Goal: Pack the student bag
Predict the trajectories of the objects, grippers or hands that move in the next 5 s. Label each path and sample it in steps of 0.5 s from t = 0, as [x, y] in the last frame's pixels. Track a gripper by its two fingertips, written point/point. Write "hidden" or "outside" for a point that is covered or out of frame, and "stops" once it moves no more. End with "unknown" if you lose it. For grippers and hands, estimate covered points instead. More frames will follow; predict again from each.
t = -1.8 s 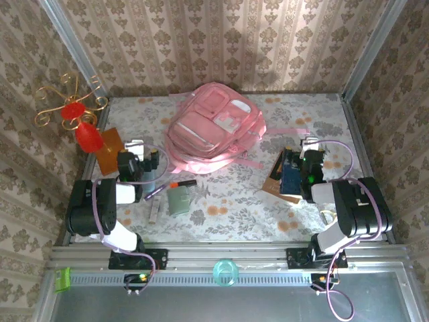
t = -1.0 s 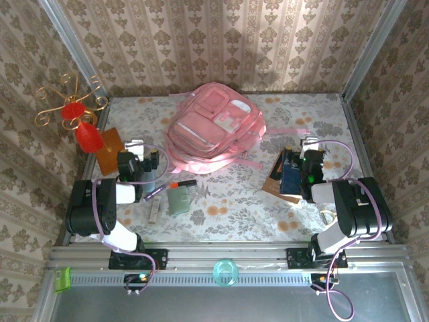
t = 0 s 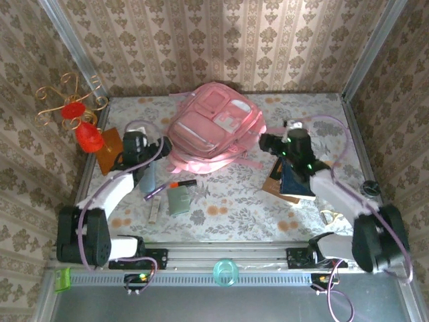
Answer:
pink backpack: [215, 128] [214, 128] [225, 127] [235, 127] [234, 127] [234, 127] [234, 127] [232, 127] [230, 127] [228, 126] [226, 125]
robot's left gripper: [147, 148]/[165, 140] [168, 158]/[181, 150] [186, 155]/[193, 151] [191, 147]/[192, 147] [186, 141]/[187, 141] [187, 141]/[187, 141] [187, 142]/[187, 141] [167, 132]/[175, 128] [210, 161]/[216, 164] [230, 168]/[234, 171] [233, 159]/[237, 161]
robot's right gripper: [265, 136]/[285, 139] [252, 134]/[265, 142] [267, 140]/[268, 141] [270, 146]/[271, 146] [261, 150]/[267, 154] [261, 152]/[269, 160] [260, 150]/[266, 157] [258, 148]/[259, 148] [254, 145]/[254, 145] [248, 141]/[248, 142] [248, 141]/[248, 141]

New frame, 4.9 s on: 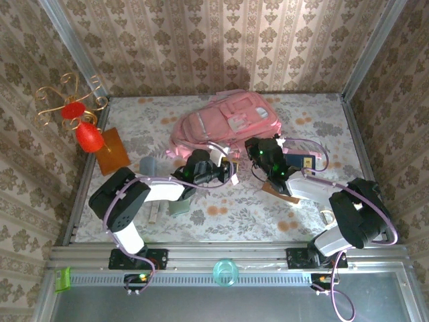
robot's left gripper: [234, 160]/[238, 162] [234, 155]/[238, 158] [237, 153]/[239, 154] [236, 153]/[239, 154] [234, 151]/[236, 152] [230, 156]/[231, 157] [224, 157]/[225, 157] [221, 157]/[224, 158] [226, 158]/[232, 160] [226, 155]/[231, 156] [228, 155]/[231, 155]

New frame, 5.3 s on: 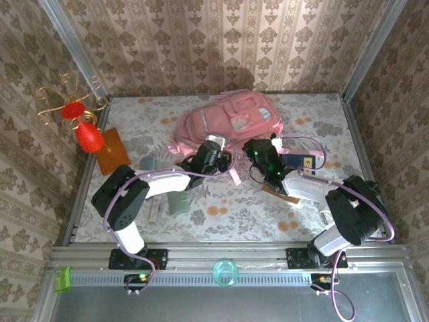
pink backpack: [227, 123] [227, 124] [233, 127] [228, 128] [227, 130] [230, 130] [237, 128] stops
robot's left gripper: [229, 155]/[229, 155] [221, 157]/[221, 157] [200, 158]/[200, 158] [204, 165]/[204, 166] [209, 168]/[209, 169] [210, 170]/[210, 170] [199, 164]/[200, 164] [208, 167]/[208, 167] [211, 171]/[211, 171] [213, 170]/[214, 170] [213, 172]/[215, 173]
robot's right gripper: [249, 143]/[249, 143] [249, 144]/[249, 144] [257, 145]/[257, 145] [257, 134]/[266, 139] [238, 155]/[254, 163] [238, 159]/[240, 161] [263, 143]/[265, 144] [247, 152]/[260, 159] [245, 162]/[253, 167] [248, 161]/[251, 163] [248, 161]/[250, 163]

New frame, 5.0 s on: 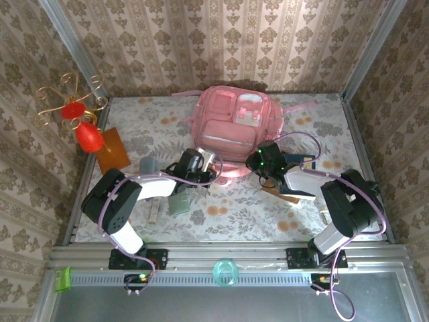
robot's left gripper: [213, 172]/[215, 173] [213, 170]/[216, 171] [213, 169]/[214, 169] [206, 168]/[206, 168] [221, 162]/[227, 166] [219, 161]/[227, 166] [220, 160]/[228, 165] [223, 161]/[224, 162] [222, 161]/[222, 161] [216, 166]/[216, 166] [223, 169]/[223, 169]
robot's right gripper: [249, 161]/[250, 163] [249, 162]/[250, 163] [251, 162]/[251, 162] [267, 157]/[267, 157] [264, 157]/[264, 157] [263, 156]/[263, 157] [262, 156]/[262, 156] [263, 156]/[263, 156] [266, 156]/[266, 156] [268, 145]/[272, 147] [250, 159]/[268, 166]

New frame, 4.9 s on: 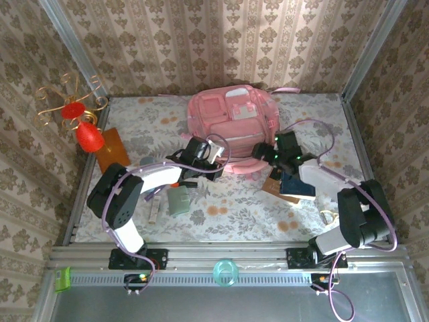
pink backpack: [233, 127] [234, 127] [234, 127] [233, 128] [232, 129] [232, 128] [232, 129] [227, 130] [225, 131] stops
robot's left gripper: [222, 169]/[223, 169] [220, 167]/[220, 168] [209, 164]/[209, 164] [215, 167]/[215, 167] [215, 168]/[215, 168] [204, 160]/[204, 160] [192, 154]/[192, 154] [188, 144]/[200, 149] [230, 159]/[236, 168] [234, 163]/[234, 163] [217, 131]/[217, 131]
robot's right gripper: [256, 152]/[274, 159] [259, 162]/[260, 162] [275, 152]/[275, 152] [265, 153]/[278, 159] [259, 156]/[264, 159] [272, 150]/[273, 150] [269, 148]/[269, 149] [248, 155]/[253, 158] [254, 151]/[260, 153] [262, 154]/[267, 157] [257, 156]/[264, 158]

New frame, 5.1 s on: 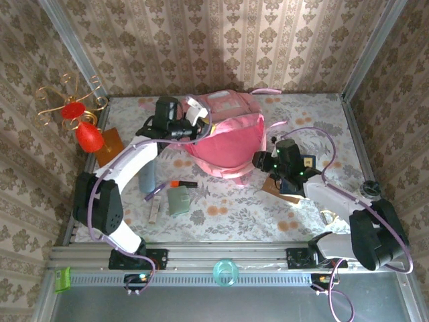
pink backpack: [222, 131] [216, 130] [213, 128] stops
dark blue book: [298, 176] [298, 176] [298, 176] [293, 176] [291, 176] [290, 175] [290, 174] [287, 163] [283, 163] stops
robot's left gripper: [214, 126]/[214, 126] [198, 121]/[198, 121] [197, 133]/[209, 137] [249, 158]/[259, 161] [271, 174]/[277, 176] [273, 177]/[277, 178] [273, 177]/[277, 178] [236, 147]/[245, 153] [217, 154]/[222, 159] [217, 153]/[219, 154] [218, 157]/[218, 158]
robot's right gripper: [255, 157]/[262, 159] [270, 155]/[285, 160] [302, 156]/[320, 167] [299, 173]/[309, 182] [295, 181]/[303, 188] [298, 176]/[304, 181] [294, 177]/[297, 179] [292, 165]/[293, 166] [286, 165]/[287, 166] stops

